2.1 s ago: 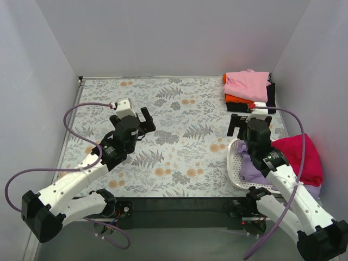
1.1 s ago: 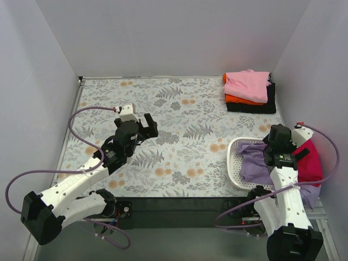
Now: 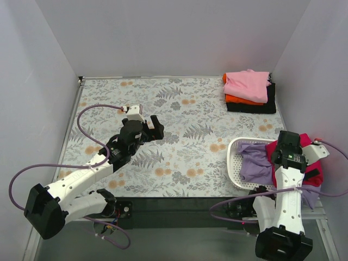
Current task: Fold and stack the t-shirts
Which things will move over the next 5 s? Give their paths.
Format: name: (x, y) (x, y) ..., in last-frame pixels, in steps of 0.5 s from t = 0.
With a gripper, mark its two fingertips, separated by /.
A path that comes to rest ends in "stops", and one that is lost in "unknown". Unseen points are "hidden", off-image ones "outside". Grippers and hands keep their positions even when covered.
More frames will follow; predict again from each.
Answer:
red t-shirt: (296, 159) (296, 158) (287, 150) (269, 124) (240, 104) (173, 113) (158, 116) stops
robot's left gripper: (144, 127)/(163, 126) (143, 128)/(163, 126) (143, 127)/(162, 125) (139, 126)/(159, 123) (135, 124)/(155, 119) (120, 124)/(140, 115) (130, 130)/(150, 124) (125, 127)/(139, 121) (129, 119)/(141, 113) (133, 118)/(139, 115) (134, 118)/(138, 115)
robot's right gripper: (288, 160)/(300, 180) (292, 172)/(293, 174) (296, 140)/(298, 142) (292, 90)/(294, 91) (241, 55)/(243, 54) (183, 91)/(196, 85) (189, 111)/(208, 104) (179, 115)/(195, 108) (158, 132)/(170, 125) (145, 139)/(155, 132) (148, 134)/(152, 130)

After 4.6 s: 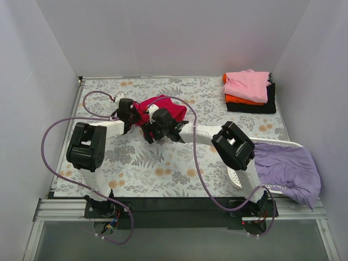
red t-shirt: (159, 114) (159, 114) (158, 114) (155, 117) (166, 115) (169, 117) stops
robot's left gripper: (133, 118)/(139, 115) (135, 117)/(137, 116) (132, 114)/(133, 113) (122, 91)/(124, 90) (114, 101)/(129, 94) (149, 127)/(165, 126) (158, 131)/(174, 132) (163, 128)/(178, 129) (165, 127)/(179, 129) (165, 127)/(178, 128) (159, 125)/(172, 127)
robot's right gripper: (146, 138)/(156, 131) (150, 133)/(152, 131) (163, 125)/(165, 124) (192, 105)/(194, 104) (205, 111)/(219, 107) (199, 127)/(214, 123) (197, 141)/(211, 137) (198, 144)/(204, 142) (202, 140)/(204, 140) stops

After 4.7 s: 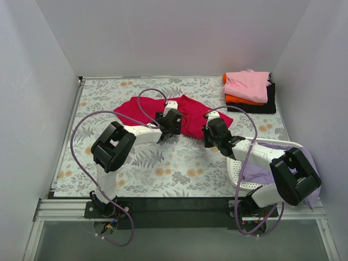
red t-shirt: (171, 115) (171, 115) (171, 115) (171, 115) (171, 115) (171, 115) (170, 113) (170, 112) (175, 130) (182, 144) (182, 149)
robot's left gripper: (161, 126)/(174, 127) (158, 125)/(170, 126) (157, 124)/(162, 125) (154, 124)/(162, 125) (155, 124)/(159, 125) (153, 122)/(154, 122) (114, 90)/(116, 89) (73, 61)/(75, 59) (52, 59)/(55, 58) (101, 94)/(103, 93) (112, 120)/(115, 118)
robot's right gripper: (203, 139)/(205, 138) (203, 139)/(205, 139) (203, 139)/(205, 138) (204, 139)/(205, 139) (203, 139)/(205, 139) (205, 134)/(207, 134) (223, 99)/(225, 99) (258, 60)/(261, 59) (286, 57)/(290, 56) (243, 92)/(245, 91) (234, 108)/(236, 108)

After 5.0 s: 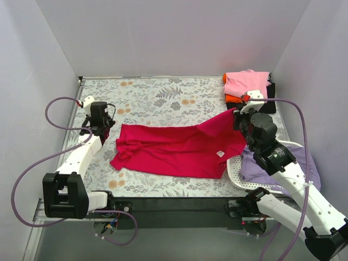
red t-shirt: (182, 149) (181, 149) (180, 148) (180, 148) (180, 148) (178, 139) (177, 123) (174, 118) (169, 135) (183, 157) (165, 117)
robot's left gripper: (104, 123)/(108, 120) (119, 118)/(124, 115) (121, 121)/(125, 118) (119, 123)/(123, 120) (121, 126)/(123, 124) (116, 116)/(117, 115) (86, 77)/(88, 76) (77, 79)/(80, 79) (27, 101)/(30, 101) (57, 90)/(59, 89) (86, 67)/(89, 66)
robot's right gripper: (233, 109)/(235, 109) (231, 108)/(233, 107) (231, 107)/(234, 107) (231, 107)/(233, 107) (230, 108)/(232, 108) (234, 104)/(236, 104) (254, 73)/(257, 73) (282, 65)/(286, 64) (318, 81)/(322, 79) (273, 59)/(277, 58) (220, 41)/(223, 40)

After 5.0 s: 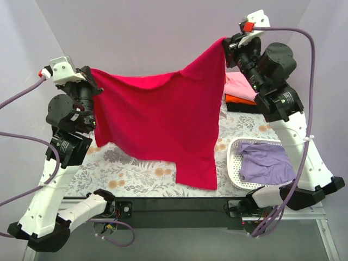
red t-shirt: (165, 117) (162, 111) (172, 133) (169, 142) (165, 145) stops
robot's left gripper: (85, 66)/(88, 65) (53, 75)/(55, 74) (35, 80)/(38, 79) (61, 69)/(63, 67) (101, 101)/(103, 100) (98, 96)/(105, 92) (123, 97)/(130, 93) (132, 111)/(140, 108) (130, 111)/(137, 108) (121, 109)/(128, 105) (115, 106)/(122, 102)
robot's right gripper: (222, 39)/(224, 37) (256, 50)/(259, 48) (282, 49)/(286, 47) (230, 39)/(233, 37) (206, 72)/(208, 72) (204, 69)/(215, 69) (194, 78)/(205, 77) (188, 99)/(196, 97) (189, 99)/(197, 97) (193, 100)/(195, 100) (190, 85)/(191, 85)

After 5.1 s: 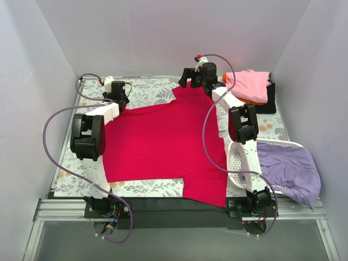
robot's left gripper: (115, 104)/(122, 100) (110, 108)/(117, 104) (103, 103)/(108, 99) (100, 96)/(108, 92) (115, 113)/(123, 108) (116, 119)/(124, 115) (115, 119)/(122, 115) stops
robot's right gripper: (179, 83)/(193, 81) (183, 96)/(196, 94) (186, 101)/(199, 97) (194, 113)/(209, 109) (196, 118)/(213, 115) (198, 111)/(214, 110) (201, 113)/(204, 113) (182, 114)/(192, 112) (190, 109)/(204, 107) (205, 111)/(216, 112) (197, 108)/(207, 109)

